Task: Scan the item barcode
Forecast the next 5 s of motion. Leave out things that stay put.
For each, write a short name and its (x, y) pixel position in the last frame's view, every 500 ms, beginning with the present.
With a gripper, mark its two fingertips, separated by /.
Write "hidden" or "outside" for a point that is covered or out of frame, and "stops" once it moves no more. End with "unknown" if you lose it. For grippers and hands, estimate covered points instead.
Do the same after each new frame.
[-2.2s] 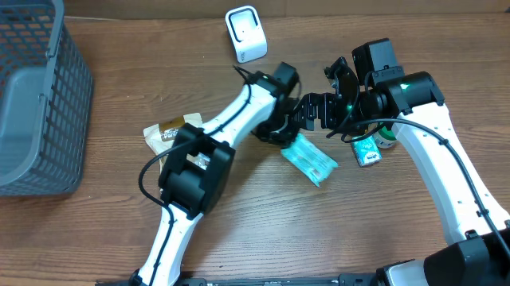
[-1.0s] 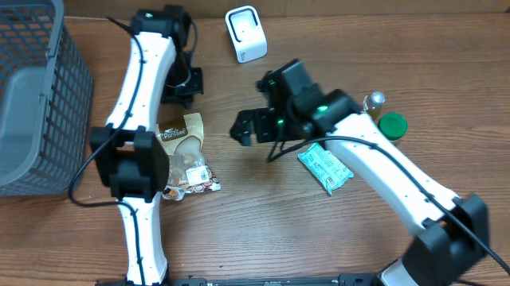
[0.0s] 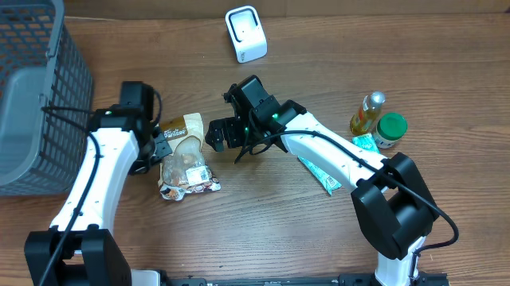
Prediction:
beige and brown snack pouch: (182, 156) (196, 156) (232, 160) (232, 160) (232, 160) (232, 160) (232, 160) (231, 160) (229, 161) stops
robot's left gripper: (151, 160)/(151, 160) (173, 159)/(173, 159) (208, 143)/(208, 142) (196, 164)/(197, 164) (194, 168)/(195, 167) (193, 171)/(193, 171) (194, 171)/(194, 171) (193, 173)/(194, 173) (194, 172)/(194, 172) stops
robot's right gripper: (210, 140)/(242, 133) (211, 140)/(242, 134) (240, 131)/(272, 130) (247, 132)/(280, 133) (247, 132)/(280, 133) (247, 133)/(280, 133) (248, 135)/(281, 135) (242, 141)/(273, 140) (230, 150)/(261, 146) (227, 145)/(258, 139) (231, 152)/(263, 144)

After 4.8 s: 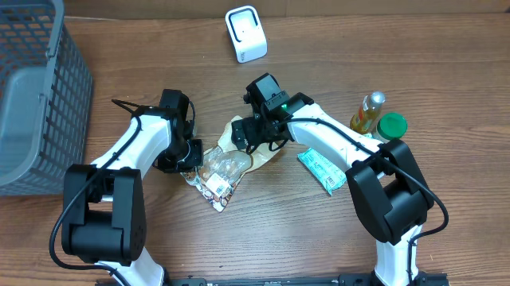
beige and brown snack pouch: (230, 162) (226, 168) (226, 170) (228, 171) (231, 175) (232, 179) (225, 176) (225, 171) (230, 159) (235, 146) (240, 110)
robot's left gripper: (192, 169)/(192, 169) (190, 170)/(191, 170) (192, 166)/(192, 166) (184, 163)/(185, 163) (188, 180)/(188, 180) (189, 179)/(189, 179) (189, 179)/(189, 179) (189, 178)/(189, 178) (189, 177)/(189, 177) (189, 172)/(190, 172) (145, 89)/(146, 89)
robot's right gripper: (235, 141)/(267, 133) (226, 158)/(256, 154) (234, 152)/(264, 148) (244, 153)/(275, 150) (241, 153)/(272, 153) (235, 162)/(253, 164) (217, 165)/(230, 163) (226, 161)/(232, 161) (229, 159)/(238, 158) (231, 158)/(232, 158) (244, 108)/(244, 108)

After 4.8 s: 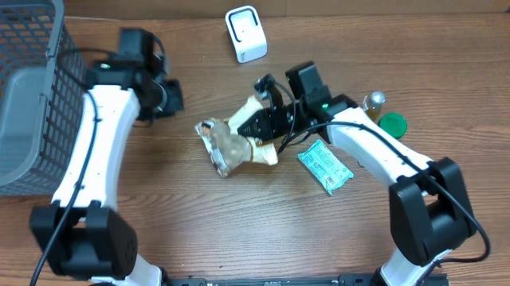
beige and brown snack pouch: (238, 138) (242, 68) hidden (237, 7) (236, 16) (240, 22) (249, 22) (262, 77) (264, 142) stops
robot's left gripper: (173, 108)/(173, 108) (88, 93)/(131, 81) stops
robot's right gripper: (241, 129)/(241, 129) (247, 63)/(247, 63) (239, 16)/(239, 16) (237, 12)/(237, 11) (236, 30)/(236, 30) (233, 45)/(233, 45) (245, 42)/(245, 42) (265, 96)/(265, 96) (264, 132)/(274, 126) (264, 107)/(298, 95) (267, 107)/(303, 97)

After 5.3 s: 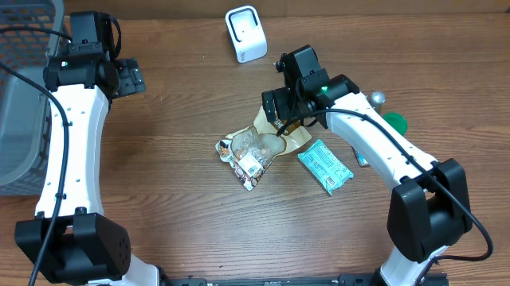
robot's left gripper: (85, 93)/(129, 81) (85, 93)/(129, 81) (85, 93)/(129, 81) (85, 93)/(129, 82) (85, 93)/(129, 82) (85, 93)/(129, 82) (85, 93)/(129, 82) (85, 93)/(129, 82) (85, 93)/(129, 82) (80, 91)/(126, 78) (2, 109)/(67, 81)
robot's right gripper: (267, 106)/(303, 97) (268, 107)/(303, 98) (311, 85)/(356, 77) (380, 181)/(428, 176) (378, 178)/(426, 170) (376, 161)/(424, 147) (354, 162)/(395, 155) stops

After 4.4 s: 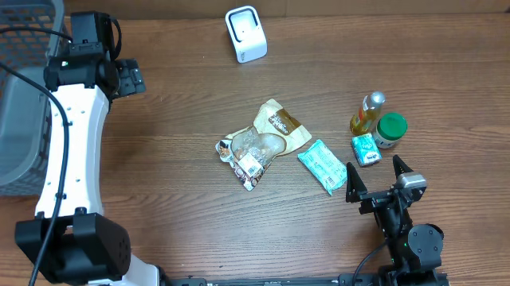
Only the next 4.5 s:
robot's left gripper: (85, 93)/(129, 82) (8, 104)/(71, 77) (56, 173)/(111, 152) (35, 174)/(92, 153) (72, 162)/(126, 156) (109, 163)/(153, 156) (126, 168)/(169, 166) stops

